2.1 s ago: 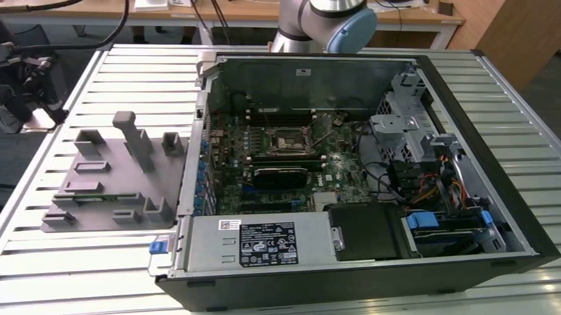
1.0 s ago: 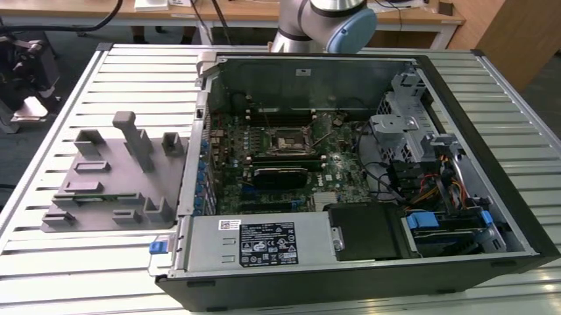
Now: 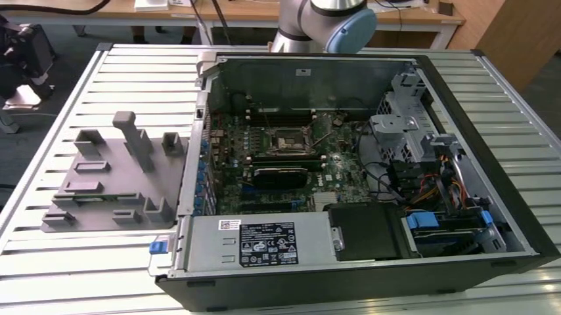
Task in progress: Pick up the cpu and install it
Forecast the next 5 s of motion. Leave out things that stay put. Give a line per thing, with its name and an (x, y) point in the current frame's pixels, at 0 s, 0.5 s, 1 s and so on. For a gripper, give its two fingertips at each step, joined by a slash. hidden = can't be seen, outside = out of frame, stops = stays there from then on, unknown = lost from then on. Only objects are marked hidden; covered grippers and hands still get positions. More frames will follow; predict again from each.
square silver CPU: (23, 97) (21, 93) (19, 89) (17, 86) (17, 84) (19, 84) (22, 84) (27, 84) (31, 84) (36, 84) (40, 84)
gripper: (50, 103)/(20, 102) (47, 96)/(16, 96) (43, 91)/(13, 90) (43, 89)/(12, 89) (43, 89)/(12, 89) (46, 89)/(15, 89) (50, 89)/(19, 89) (55, 89)/(24, 89) (59, 89)/(28, 89) (63, 89)/(32, 89) (67, 89)/(36, 89)

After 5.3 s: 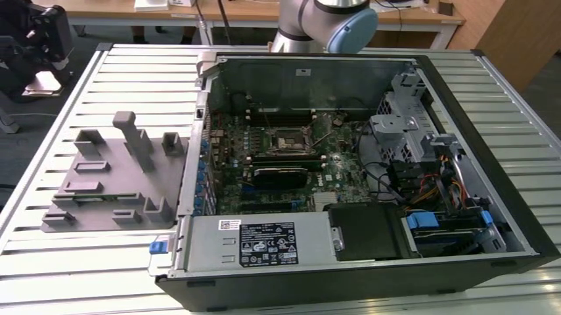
square silver CPU: (43, 84) (47, 84) (51, 84) (55, 84) (59, 84) (62, 84) (66, 84) (69, 84) (72, 84) (76, 84) (79, 84)
gripper: (69, 89)/(39, 89) (73, 89)/(43, 89) (77, 89)/(47, 89) (80, 89)/(50, 88) (84, 89)/(53, 88) (87, 89)/(57, 88) (90, 89)/(60, 88) (93, 89)/(63, 88) (97, 89)/(66, 88) (99, 89)/(69, 88) (102, 89)/(71, 88)

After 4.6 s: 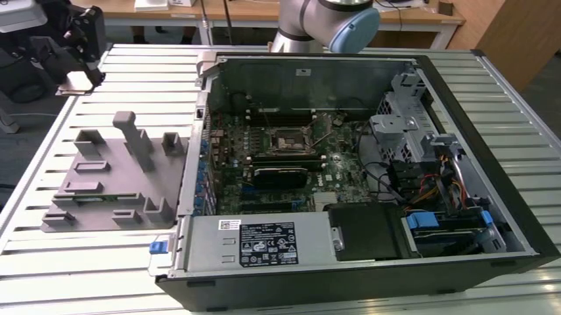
square silver CPU: (76, 84) (79, 84) (82, 84) (86, 84) (89, 84) (93, 84) (97, 84) (100, 84) (104, 84) (107, 83) (111, 83)
gripper: (100, 89)/(69, 88) (102, 89)/(72, 88) (106, 89)/(75, 88) (109, 89)/(79, 88) (112, 89)/(82, 88) (115, 89)/(85, 88) (119, 89)/(89, 88) (122, 89)/(92, 88) (126, 89)/(96, 88) (130, 89)/(100, 88) (133, 89)/(103, 88)

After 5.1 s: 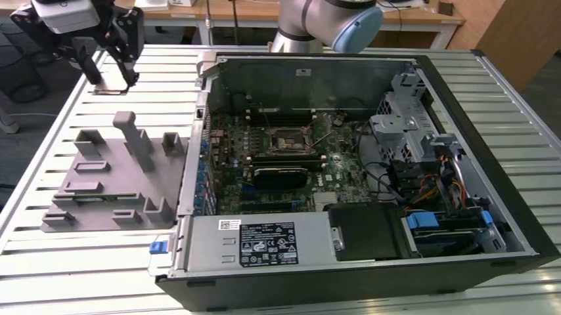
square silver CPU: (111, 83) (116, 83) (122, 83) (127, 83) (131, 83) (134, 83) (137, 83) (141, 83) (145, 83) (149, 83) (153, 83)
gripper: (133, 89)/(103, 88) (137, 89)/(107, 88) (143, 89)/(113, 88) (148, 89)/(118, 88) (151, 89)/(121, 88) (154, 89)/(124, 88) (157, 89)/(128, 88) (161, 89)/(131, 88) (165, 89)/(135, 88) (168, 89)/(138, 88) (172, 89)/(142, 88)

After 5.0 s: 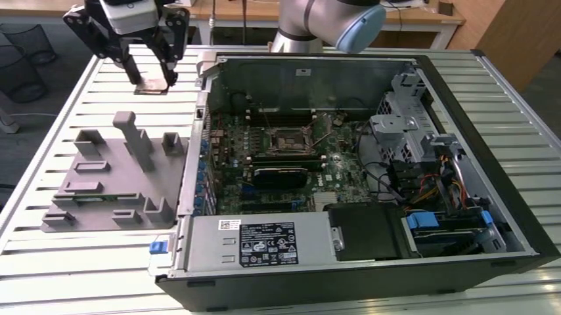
square silver CPU: (153, 83) (156, 83) (160, 83) (164, 83) (168, 83) (171, 83) (174, 83) (177, 83) (180, 83) (184, 83) (190, 83)
gripper: (172, 89)/(142, 88) (175, 88)/(146, 88) (179, 88)/(150, 88) (183, 88)/(153, 88) (186, 88)/(157, 88) (189, 88)/(160, 88) (192, 88)/(163, 88) (195, 88)/(166, 88) (198, 88)/(169, 88) (202, 88)/(173, 88) (208, 88)/(178, 88)

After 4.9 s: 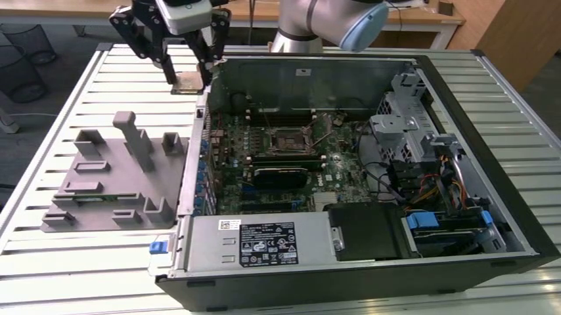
square silver CPU: (188, 83) (195, 83) (204, 83) (211, 82) (219, 82) (227, 82) (235, 82) (241, 81) (252, 81) (263, 80) (270, 80)
gripper: (207, 88)/(177, 88) (212, 88)/(183, 88) (220, 88)/(191, 88) (229, 88)/(200, 88) (237, 88)/(209, 87) (244, 88)/(215, 87) (251, 87)/(222, 87) (257, 86)/(229, 86) (268, 86)/(240, 85) (278, 85)/(250, 85) (287, 84)/(259, 84)

